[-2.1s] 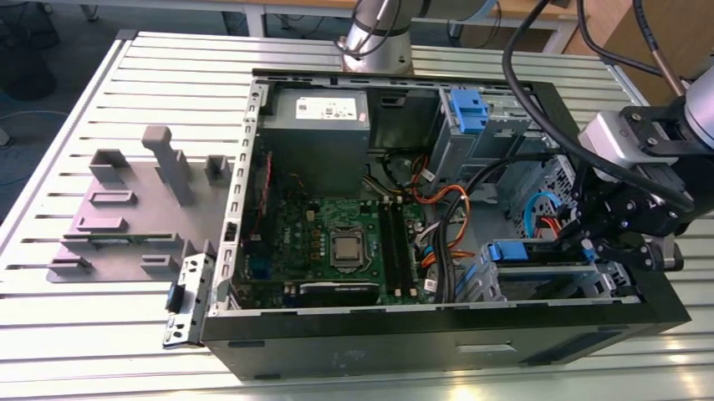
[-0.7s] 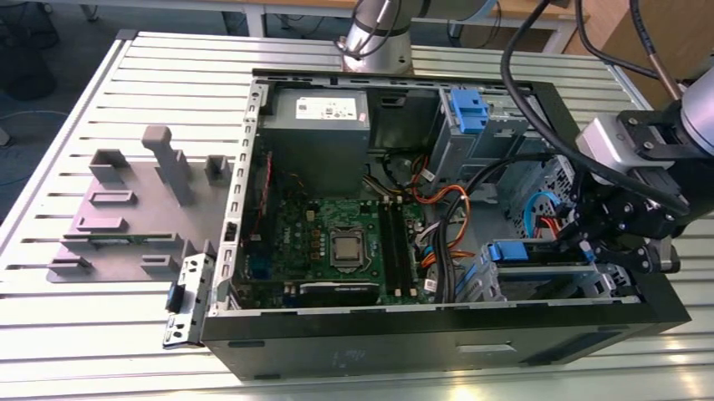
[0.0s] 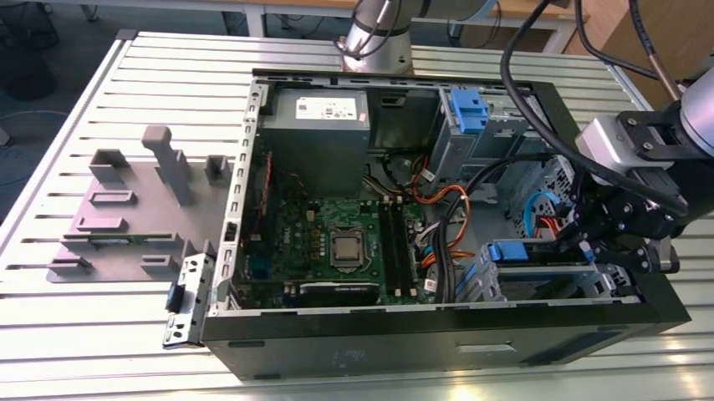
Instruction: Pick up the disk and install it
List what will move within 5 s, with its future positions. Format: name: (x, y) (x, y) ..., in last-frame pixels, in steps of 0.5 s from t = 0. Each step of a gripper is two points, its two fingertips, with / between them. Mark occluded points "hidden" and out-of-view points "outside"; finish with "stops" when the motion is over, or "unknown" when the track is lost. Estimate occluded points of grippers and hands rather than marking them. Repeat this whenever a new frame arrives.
gripper: (579, 239)/(582, 247) (579, 239)/(582, 247) (576, 234)/(585, 253) (577, 233)/(586, 252) (581, 229)/(590, 248) (584, 225)/(594, 244) (588, 221)/(597, 241) (593, 226)/(595, 232) (594, 228)/(594, 229) (596, 226)/(596, 227) (600, 223)/(600, 223)

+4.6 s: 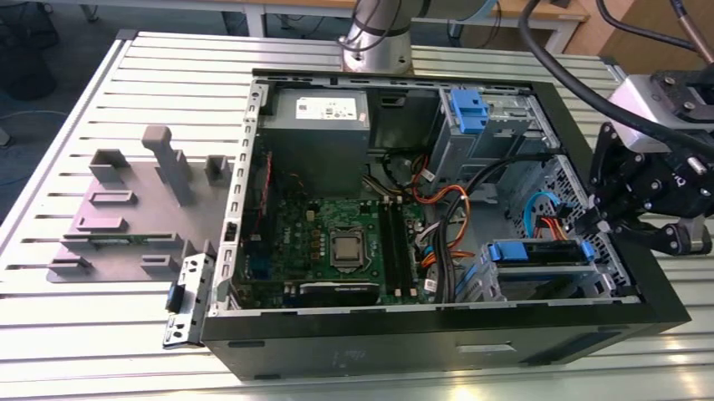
gripper: (597, 226)/(597, 226) (601, 222)/(601, 222) (605, 217)/(605, 218) (605, 217)/(605, 218) (605, 217)/(605, 218) (600, 206)/(612, 229) (598, 203)/(613, 231) (590, 203)/(604, 231) (584, 201)/(598, 229) (579, 195)/(592, 223) (575, 197)/(589, 224)

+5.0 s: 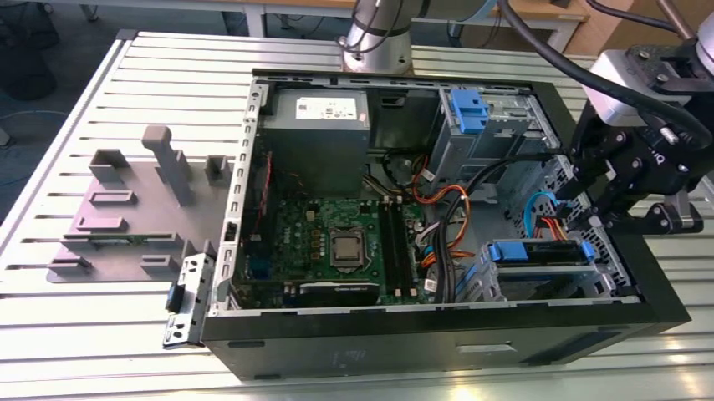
gripper: (575, 197)/(589, 224) (572, 199)/(585, 225) (570, 200)/(583, 226) (570, 200)/(583, 227) (572, 207)/(579, 220) (574, 211)/(577, 216) (574, 211)/(576, 217) (570, 215)/(573, 221) (568, 221)/(570, 226) (568, 228)/(570, 234) (567, 235)/(569, 241)

